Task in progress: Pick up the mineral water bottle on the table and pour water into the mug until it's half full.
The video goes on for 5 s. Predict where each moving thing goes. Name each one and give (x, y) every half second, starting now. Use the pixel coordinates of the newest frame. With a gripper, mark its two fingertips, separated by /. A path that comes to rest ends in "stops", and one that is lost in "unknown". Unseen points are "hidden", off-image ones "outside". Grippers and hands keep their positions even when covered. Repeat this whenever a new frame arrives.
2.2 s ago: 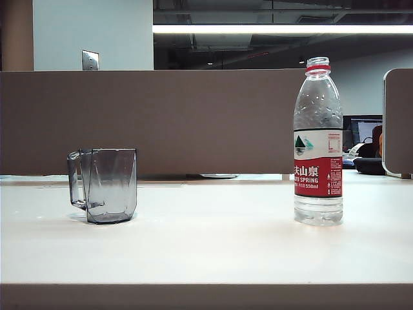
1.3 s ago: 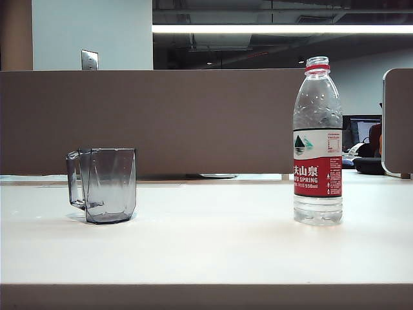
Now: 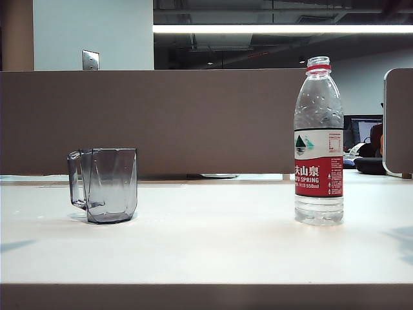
clear water bottle with red label: (318, 142) (318, 142) (318, 142) (318, 142) (320, 142) (322, 139) (317, 97) (278, 76) (232, 81) (196, 93) (185, 107)
robot's right gripper: (386, 14)/outside (349, 131)/(398, 136) (313, 170)/(358, 175) (296, 143)/(339, 150) (294, 152)/(336, 158) (303, 154)/(328, 157) (302, 109)/(327, 113) (267, 55)/(290, 54) (223, 95)/(239, 81) (207, 117)/(218, 99) (196, 123)/(202, 101)

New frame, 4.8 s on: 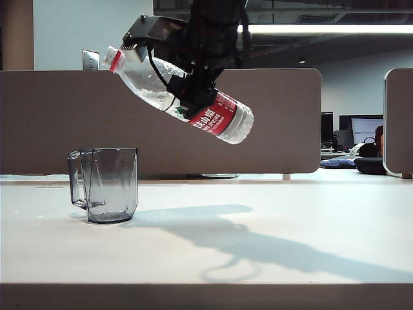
clear water bottle with red label: (179, 95) (194, 122) (204, 129) (205, 127) (205, 118) (203, 118) (204, 118) (203, 118) (203, 111) (202, 111) (199, 110)
robot's right gripper: (188, 115)/(196, 94) (204, 138)/(208, 115) (216, 144)/(215, 120) (218, 142)/(217, 118) (217, 131)/(216, 108) (216, 131)/(214, 109) (217, 132)/(215, 110) (217, 131)/(214, 109) (216, 124)/(214, 102) stops

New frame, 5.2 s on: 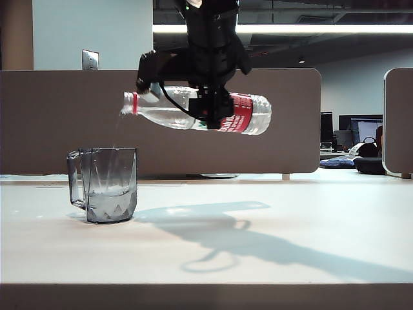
clear water bottle with red label: (197, 110) (201, 113) (217, 116) (229, 99) (248, 91) (258, 109) (265, 139) (274, 140) (283, 141) (285, 141) (287, 142)
robot's right gripper: (210, 124)/(210, 102) (198, 129)/(215, 115) (210, 129)/(233, 126) (213, 108)/(236, 106) (235, 98)/(261, 98) (247, 139)/(273, 140) (244, 154)/(277, 156) (251, 164)/(293, 164) (251, 149)/(303, 150) (258, 151)/(311, 150) (266, 151)/(320, 150)

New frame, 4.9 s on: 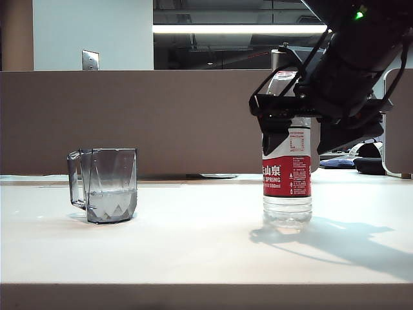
robot's left gripper: outside outside outside outside outside outside (14, 29)/(14, 29) (24, 82)/(24, 82) (4, 109)/(4, 109) outside outside
robot's right gripper: (266, 151)/(320, 150) (272, 149)/(328, 147) (262, 141)/(316, 141) (284, 103)/(341, 105) outside outside outside outside outside outside outside

